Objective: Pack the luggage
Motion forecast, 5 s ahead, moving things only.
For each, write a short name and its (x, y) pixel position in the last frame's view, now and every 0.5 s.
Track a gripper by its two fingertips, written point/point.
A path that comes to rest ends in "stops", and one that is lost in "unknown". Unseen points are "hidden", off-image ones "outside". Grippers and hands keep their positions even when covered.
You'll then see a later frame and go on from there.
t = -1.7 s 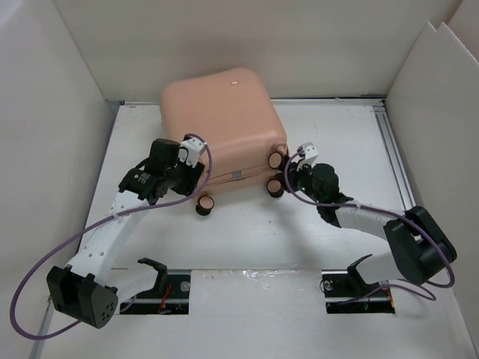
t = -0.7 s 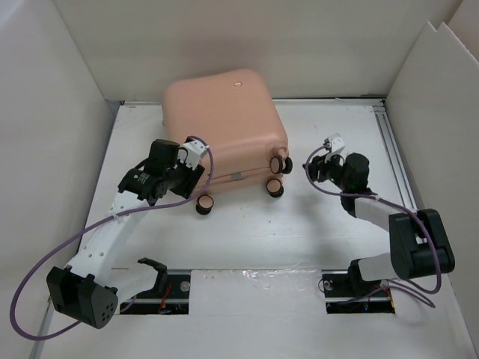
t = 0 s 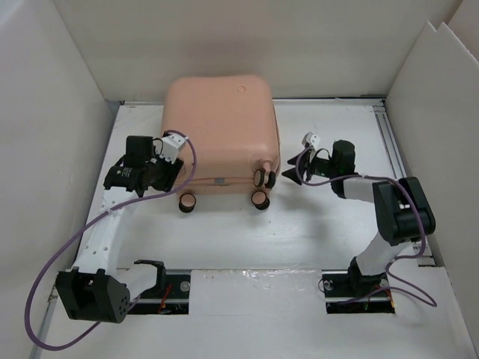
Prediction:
robot's right gripper: (281, 173)/(286, 162) (272, 186)/(277, 175) (266, 186)/(274, 176) (269, 183)/(270, 182) (269, 180)/(278, 172) (268, 177)/(273, 173) (268, 179)/(275, 172) (270, 185)/(279, 176) (270, 188)/(280, 180) (271, 180)/(273, 178) (278, 173)/(279, 173)

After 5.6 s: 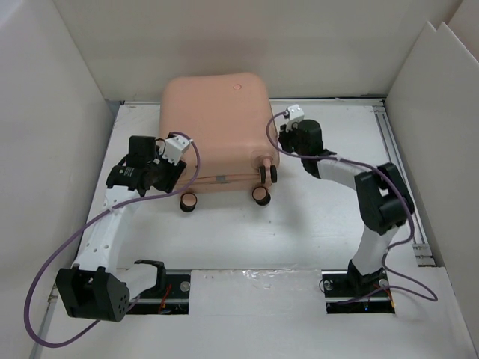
pink hard-shell suitcase: (218, 135) (218, 135) (218, 135) (210, 145) (202, 153) (194, 159) (198, 156) (216, 141) (221, 138) stops
robot's left gripper: (162, 174)/(174, 182) (149, 141)/(174, 152) (138, 134)/(157, 130) (152, 113)/(169, 118) (221, 76)/(234, 95) (125, 119)/(135, 123) (120, 177)/(135, 178) (139, 123)/(159, 133) (119, 132)/(135, 161) (154, 141)/(160, 169) (158, 157)/(160, 168)
robot's right gripper: (281, 137)/(282, 137) (273, 121)/(275, 121) (270, 122)/(271, 121) (268, 146)/(269, 146) (250, 188)/(251, 187) (240, 195)/(241, 193) (238, 195)/(239, 194) (235, 191)/(236, 191) stops

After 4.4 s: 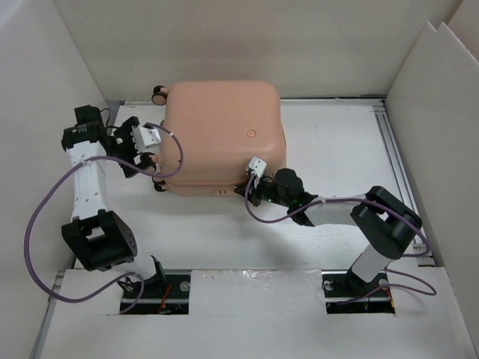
pink hard-shell suitcase: (221, 138) (221, 138) (223, 136) (224, 131) (220, 124) (214, 121) (209, 126) (204, 130) (202, 132) (203, 128) (205, 125)
robot's left gripper: (140, 140)/(149, 167) (156, 153)/(161, 172) (159, 156)/(163, 168) (164, 155)/(168, 168) (167, 151)/(172, 163) (167, 149)/(171, 161) (146, 133)/(161, 151) (122, 117)/(146, 122) (152, 106)/(176, 121) (189, 113)/(206, 132) (190, 110)/(207, 129)
robot's right gripper: (235, 189)/(235, 189) (235, 189)/(235, 189) (250, 185)/(250, 185) (296, 165)/(296, 165) (294, 134)/(294, 134) (281, 113)/(281, 113) (274, 117)/(274, 117) (265, 149)/(265, 149) (259, 160)/(259, 160) (267, 141)/(267, 141) (267, 113)/(267, 113)

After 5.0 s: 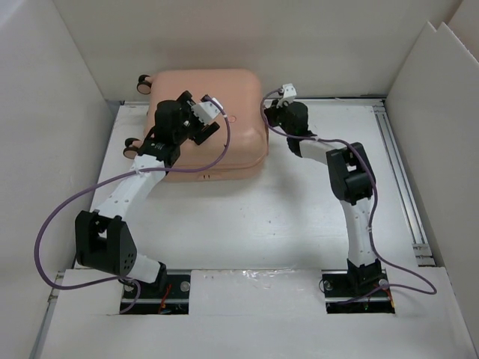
pink hard-shell suitcase: (205, 125) (205, 124) (204, 125) (204, 120) (203, 121) (203, 121) (207, 117) (212, 115) (210, 116) (201, 118) (201, 118)
robot's left gripper: (190, 110)/(207, 129) (183, 107)/(202, 125) (125, 163)/(130, 164) (120, 138)/(134, 140) (170, 117)/(184, 130) (254, 181)/(256, 202) (262, 157)/(269, 178) (269, 145)/(278, 164) (265, 154)/(265, 156) (213, 201)/(213, 203) (236, 173)/(237, 176)
robot's right gripper: (267, 109)/(267, 109) (263, 98)/(263, 98) (266, 109)/(266, 109) (266, 126)/(266, 126) (255, 147)/(255, 147) (261, 144)/(261, 144) (270, 129)/(270, 129) (276, 125)/(276, 125) (269, 124)/(269, 124) (260, 136)/(260, 136) (262, 132)/(269, 128)

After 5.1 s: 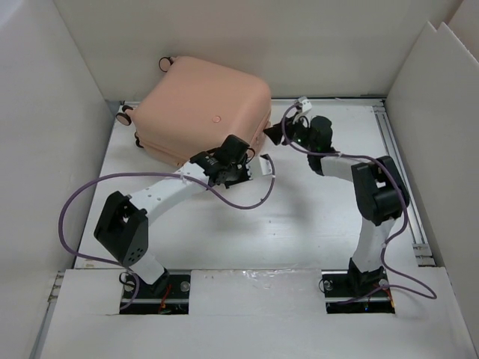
pink hard-shell suitcase: (201, 118) (201, 118) (201, 118) (200, 118) (200, 117) (200, 118) (198, 120) (196, 127) stops
robot's left gripper: (236, 174)/(236, 177) (231, 182)/(232, 185) (230, 183)/(231, 185) (229, 185)/(230, 187) (226, 187)/(228, 189) (226, 187)/(227, 190) (223, 193)/(224, 196) (207, 206)/(208, 211) stops
robot's right gripper: (264, 130)/(273, 126) (262, 127)/(272, 127) (264, 131)/(271, 131) (264, 136)/(271, 138) (261, 136)/(269, 136) (259, 134)/(266, 136) (260, 147)/(262, 148) (251, 171)/(258, 169) (249, 186)/(259, 177) (239, 174)/(248, 165) (241, 169)/(243, 167)

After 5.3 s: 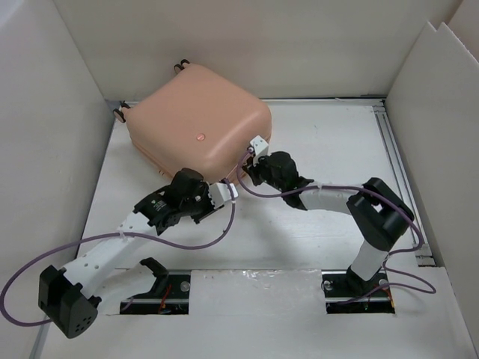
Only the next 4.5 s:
robot's left gripper: (211, 204)/(213, 209) (232, 191)/(234, 196) (228, 188)/(230, 193) (225, 191)/(227, 196) (224, 190)/(226, 196) (224, 190)/(226, 195) (224, 190)/(227, 195) (242, 188)/(244, 194) (253, 165)/(260, 175) (251, 168)/(252, 170)
robot's right gripper: (245, 166)/(245, 166) (253, 161)/(258, 157) (245, 175)/(252, 165) (237, 169)/(244, 161) (241, 165)/(244, 162) (243, 165)/(244, 164) (249, 160)/(249, 160) (265, 143)/(265, 143) (268, 137)/(268, 137) (269, 137)/(269, 137)

